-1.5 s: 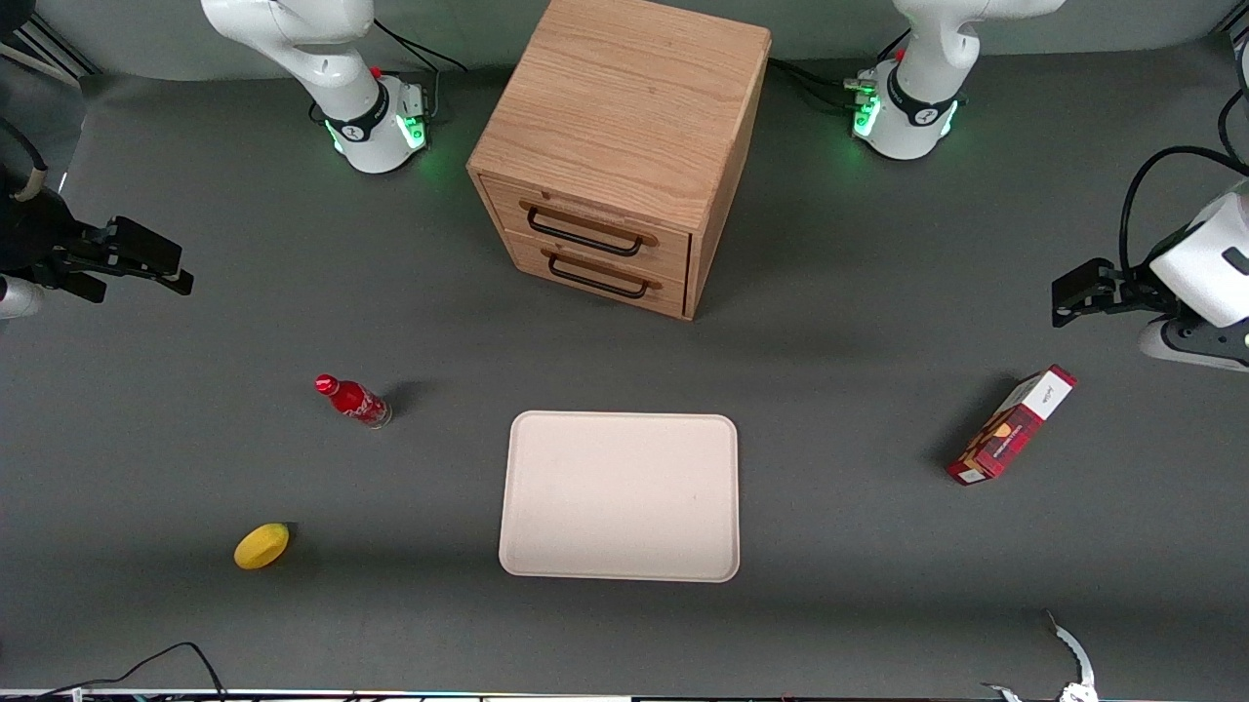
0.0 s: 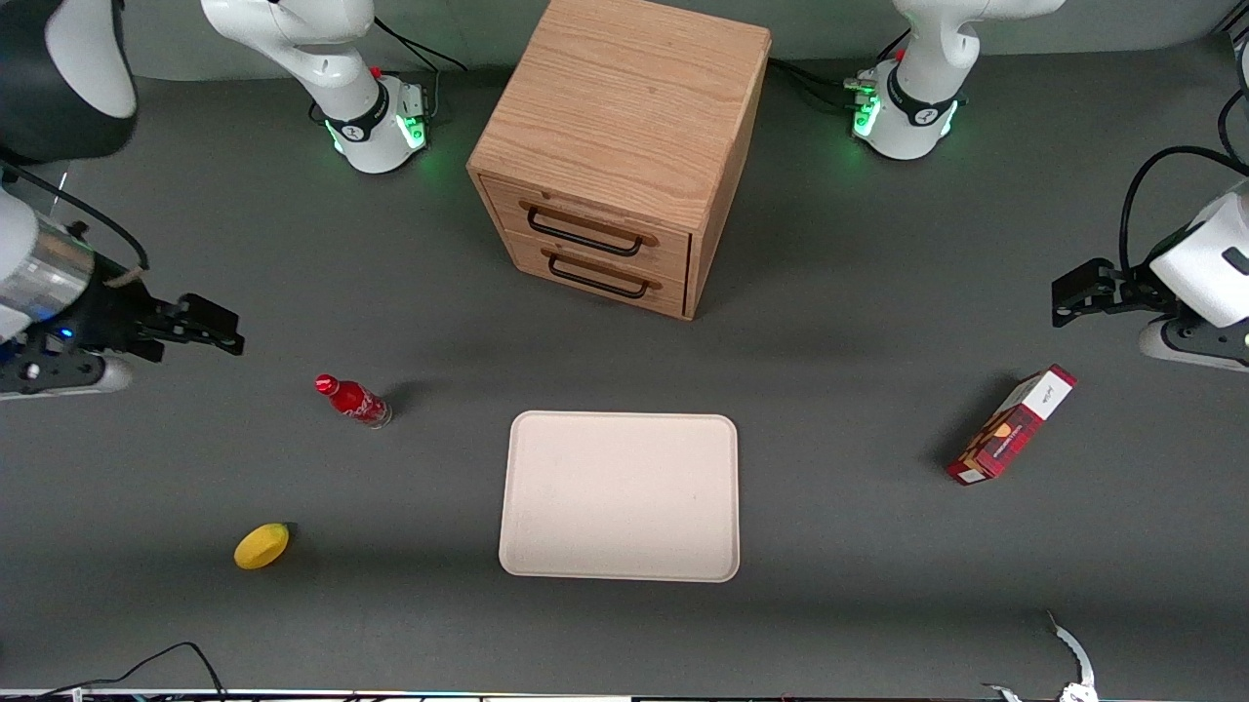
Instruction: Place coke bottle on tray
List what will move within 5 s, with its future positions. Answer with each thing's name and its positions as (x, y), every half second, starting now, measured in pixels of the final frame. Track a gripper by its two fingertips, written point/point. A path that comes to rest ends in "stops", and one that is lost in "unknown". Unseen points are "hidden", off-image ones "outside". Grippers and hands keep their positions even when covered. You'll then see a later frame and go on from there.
red coke bottle: (355, 402) (355, 402) (355, 402) (355, 402) (355, 402) (355, 402) (351, 404) (302, 390) (241, 359) (309, 394) (405, 444)
gripper: (166, 356)/(240, 350) (238, 385)/(305, 378) (272, 381)/(332, 375) (289, 381)/(345, 375) (298, 384)/(349, 379) (316, 388)/(342, 385) (319, 389)/(337, 387) (263, 372)/(285, 370) (184, 327)/(210, 325) (233, 345)/(260, 339) (357, 405)/(383, 395)

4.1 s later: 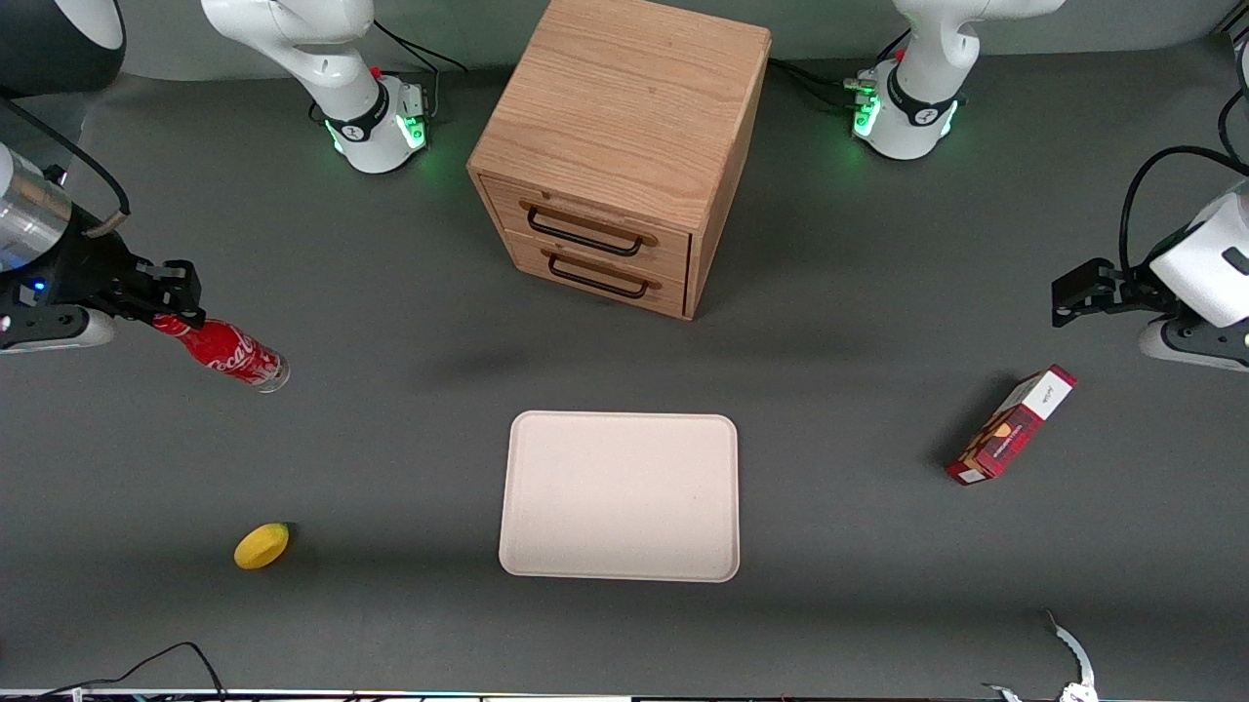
red coke bottle: (230, 353) (326, 403) (422, 453) (489, 506) (518, 524) (523, 524) (523, 528) (523, 535) stops
gripper: (175, 325)/(202, 322) (256, 352)/(283, 346) (374, 421)/(400, 411) (454, 492)/(477, 482) (478, 509)/(499, 500) (492, 509)/(512, 501) (488, 516)/(507, 507) (479, 525)/(514, 511) (458, 535)/(519, 510) (350, 495)/(421, 475) (178, 409)/(257, 402)

